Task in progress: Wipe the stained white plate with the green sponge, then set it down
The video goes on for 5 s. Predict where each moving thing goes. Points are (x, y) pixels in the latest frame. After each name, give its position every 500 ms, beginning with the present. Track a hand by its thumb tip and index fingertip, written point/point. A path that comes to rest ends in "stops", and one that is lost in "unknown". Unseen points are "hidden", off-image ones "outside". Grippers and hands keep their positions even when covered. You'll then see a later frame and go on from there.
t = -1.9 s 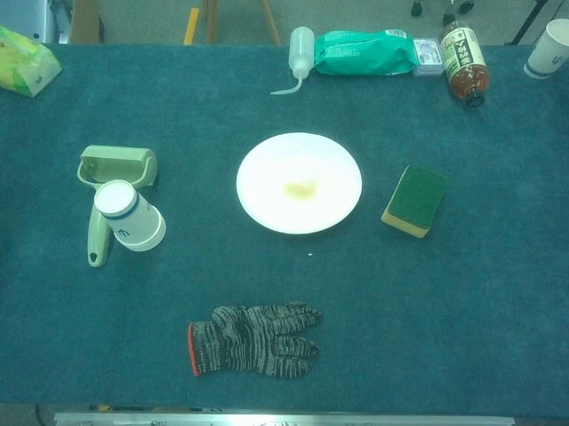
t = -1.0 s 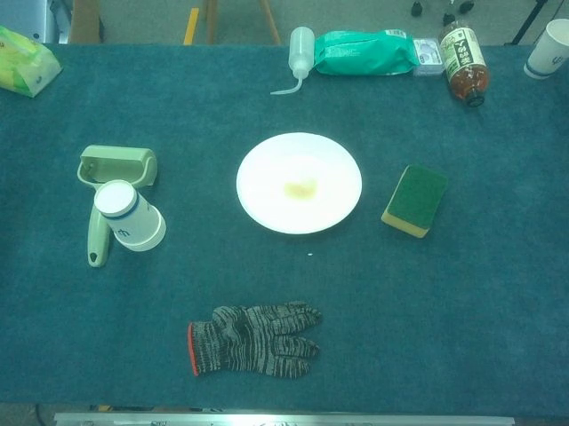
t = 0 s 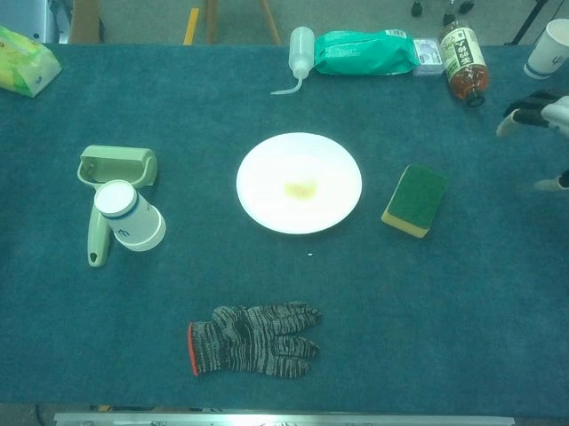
green and yellow sponge: (414, 201) (414, 201) (414, 201) (414, 201) (414, 201) (417, 195) (414, 166) (380, 146) (336, 150) (309, 159) (304, 161)
five-fingered robot hand: (537, 185)/(499, 134) (495, 183)/(439, 136) (470, 195)/(409, 145) (447, 201)/(386, 150) (439, 201)/(394, 165) (443, 195)/(408, 165) (443, 167)/(409, 134) (407, 149)/(376, 115) (361, 151)/(331, 119) (335, 154)/(303, 128) (330, 152)/(296, 131)

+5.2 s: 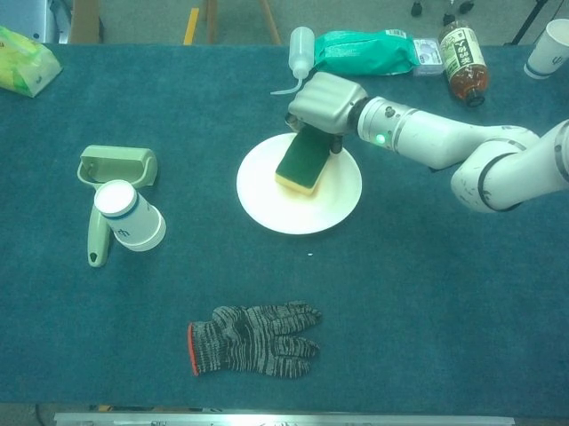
green and yellow sponge: (305, 160) (297, 150) (289, 166) (298, 160) (299, 153) (303, 165) (318, 162) (320, 157) (313, 162) (326, 155) (329, 149)
five-fingered robot hand: (331, 151)/(297, 130) (323, 146)/(288, 119) (316, 159)/(282, 136) (324, 152)/(291, 130) (326, 147)/(294, 122) (330, 158)/(297, 134) (345, 155)/(313, 131) (347, 150)/(315, 126) (341, 154)/(309, 132) (354, 147)/(323, 126) (356, 142)/(325, 120)

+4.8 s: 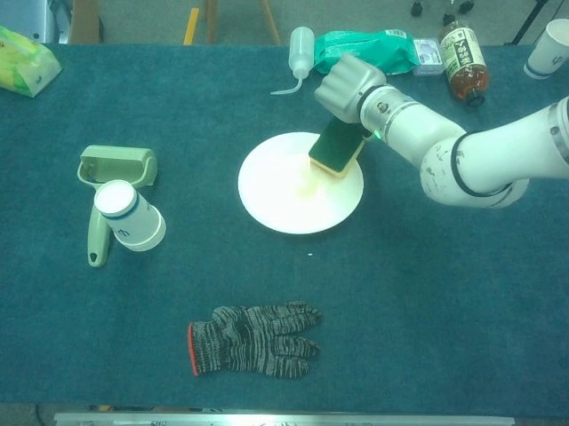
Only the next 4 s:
green and yellow sponge: (339, 146) (315, 155) (342, 138) (391, 141) (441, 178) (447, 203) stops
five-fingered robot hand: (365, 138)/(334, 116) (342, 147)/(311, 125) (372, 132)/(339, 104) (426, 140)/(391, 104) (479, 181)/(444, 141) (483, 207)/(441, 155) (498, 181)/(445, 100) outside outside

